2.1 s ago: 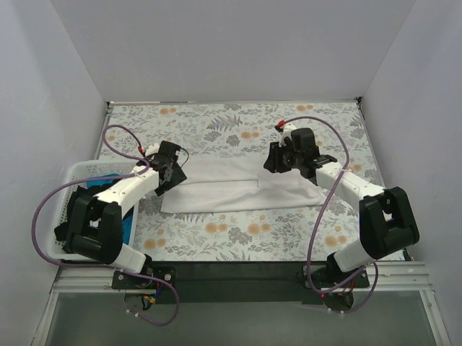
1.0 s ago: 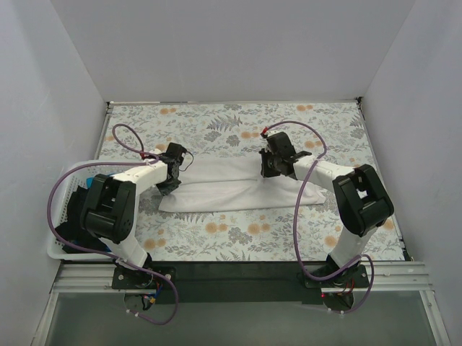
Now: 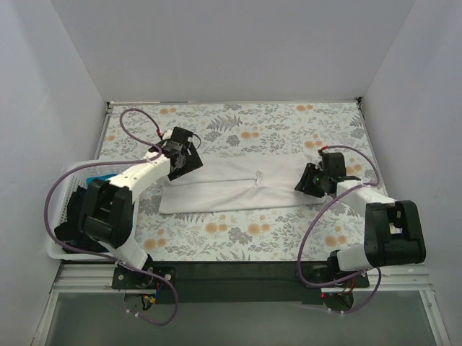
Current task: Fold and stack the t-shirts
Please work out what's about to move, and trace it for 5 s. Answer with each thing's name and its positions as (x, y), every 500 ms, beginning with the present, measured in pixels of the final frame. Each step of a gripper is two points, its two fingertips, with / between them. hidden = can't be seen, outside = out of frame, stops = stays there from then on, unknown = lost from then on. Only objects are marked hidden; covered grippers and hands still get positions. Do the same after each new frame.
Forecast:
white t-shirt: (241, 185) (242, 177) (242, 181) (242, 187) (242, 185) (254, 169) (256, 167) (256, 167) (256, 167) (256, 167) (256, 171)
robot's left gripper: (185, 177)/(194, 162) (192, 178)/(200, 166) (210, 219)/(222, 206) (213, 198)/(222, 185) (208, 214)/(217, 204) (236, 206)/(245, 193) (214, 195)/(224, 179) (209, 218)/(221, 204) (212, 222)/(224, 210) (215, 224)/(225, 215) (214, 229)/(214, 229)
robot's right gripper: (295, 187)/(304, 190) (301, 162)/(308, 167) (281, 130)/(288, 134) (266, 136)/(274, 137) (261, 159)/(268, 160) (267, 131)/(275, 132) (275, 154)/(288, 154) (277, 218)/(289, 218) (272, 225)/(283, 225) (275, 227)/(279, 227) (276, 234)/(276, 234)

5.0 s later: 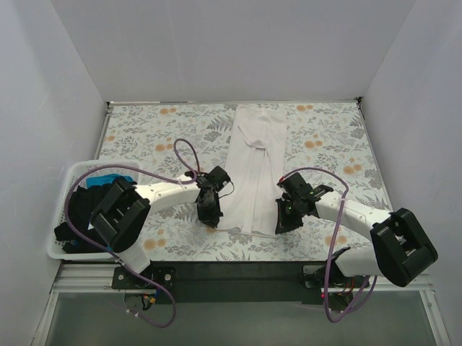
white t-shirt: (256, 171) (250, 173) (251, 164) (251, 155) (251, 153) (250, 153) (250, 153) (250, 153) (249, 157) (246, 163) (243, 168)
robot's left gripper: (217, 225)/(217, 225) (219, 206)/(219, 206) (224, 165)/(224, 165) (224, 154)/(224, 154) (224, 150)/(224, 150) (219, 158)/(226, 148) (233, 164)/(237, 158) (231, 186)/(234, 182) (226, 201)/(231, 196) (215, 166)/(219, 158) (222, 163)/(224, 158)
robot's right gripper: (276, 232)/(276, 232) (274, 208)/(274, 208) (280, 173)/(280, 173) (279, 160)/(279, 160) (278, 154)/(278, 154) (274, 156)/(280, 156) (262, 156)/(263, 156) (258, 164)/(258, 164) (256, 133)/(258, 132) (262, 147)/(266, 147) (265, 162)/(268, 163)

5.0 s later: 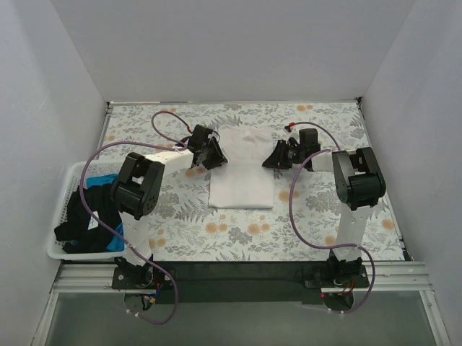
white t-shirt: (243, 168) (241, 168) (240, 169) (240, 167) (237, 167) (230, 173) (234, 169) (239, 167) stops
robot's left gripper: (223, 163)/(225, 158) (217, 168)/(226, 151) (217, 204)/(224, 191) (217, 187)/(224, 174) (205, 193)/(215, 177) (192, 202)/(201, 185) (186, 195)/(193, 177) (188, 203)/(195, 186) (189, 209)/(197, 193) stops
robot's right gripper: (264, 163)/(267, 164) (266, 158)/(269, 159) (264, 202)/(266, 204) (267, 193)/(270, 193) (251, 169)/(257, 166) (223, 177)/(228, 170) (236, 179)/(241, 175) (235, 174)/(241, 168) (213, 185)/(217, 175) (209, 195)/(212, 187) (209, 195)/(210, 192)

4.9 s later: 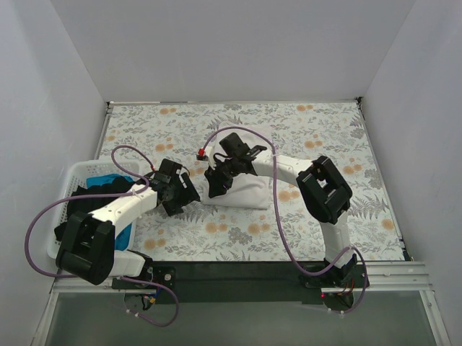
robot's left gripper: (188, 211)/(196, 195) (190, 212)/(198, 195) (196, 204)/(202, 192) (200, 202)/(206, 190) (203, 201)/(207, 191) (206, 199)/(207, 198) (206, 200)/(207, 199) (210, 202)/(211, 201) (205, 208)/(210, 195) (204, 209)/(212, 193) (208, 211)/(217, 196)
robot's right gripper: (208, 196)/(211, 190) (207, 179)/(207, 179) (220, 156)/(220, 156) (227, 157)/(232, 152) (255, 165)/(261, 162) (258, 163)/(258, 163) (271, 166)/(271, 166) (269, 159)/(274, 159) (273, 174)/(283, 175) (269, 198)/(282, 200) (269, 201)/(275, 202)

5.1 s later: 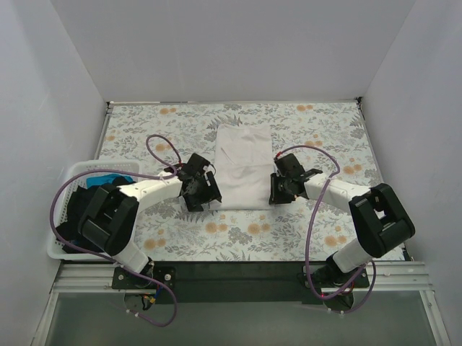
white t-shirt: (243, 168) (243, 168) (243, 174) (243, 187) (241, 194) (239, 182) (238, 176) (238, 174) (237, 174) (236, 171) (233, 170)
robot's left gripper: (208, 211)/(218, 196) (213, 208)/(220, 197) (218, 203)/(218, 203) (215, 236)/(215, 236) (216, 200)/(216, 200) (210, 176)/(210, 176) (211, 168)/(211, 168) (206, 167)/(213, 148) (221, 168)/(221, 167) (218, 152)/(219, 148) (216, 144)/(218, 137)
robot's right gripper: (269, 202)/(274, 202) (271, 203)/(271, 203) (272, 204)/(272, 204) (279, 229)/(279, 229) (273, 194)/(273, 194) (264, 158)/(264, 158) (260, 149)/(260, 149) (260, 147)/(271, 146) (251, 153)/(257, 152) (246, 137)/(252, 137) (243, 134)/(247, 135)

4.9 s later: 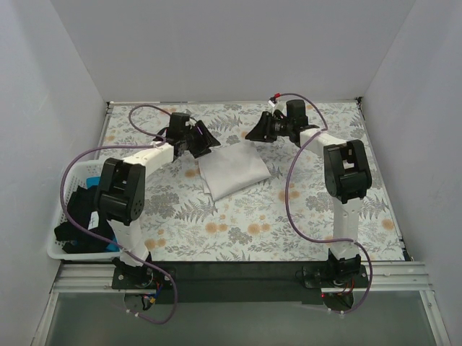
white t-shirt: (233, 170) (231, 172) (223, 167) (221, 166) (221, 165) (222, 165) (222, 165) (223, 166) (225, 167) stops
robot's left gripper: (214, 150)/(217, 139) (212, 153)/(214, 148) (206, 151)/(208, 140) (207, 140)/(210, 128) (202, 139)/(204, 127) (200, 150)/(200, 143) (208, 184)/(208, 184) (194, 190)/(194, 190) (193, 176)/(194, 170) (203, 182)/(206, 176) (195, 177)/(197, 172)
robot's right gripper: (246, 136)/(250, 138) (241, 145)/(244, 148) (250, 138)/(253, 140) (237, 135)/(240, 137) (233, 168)/(236, 170) (233, 168)/(236, 169) (234, 168)/(237, 170) (235, 168)/(238, 170) (238, 163)/(241, 165) (242, 159)/(247, 159) (255, 168)/(260, 169)

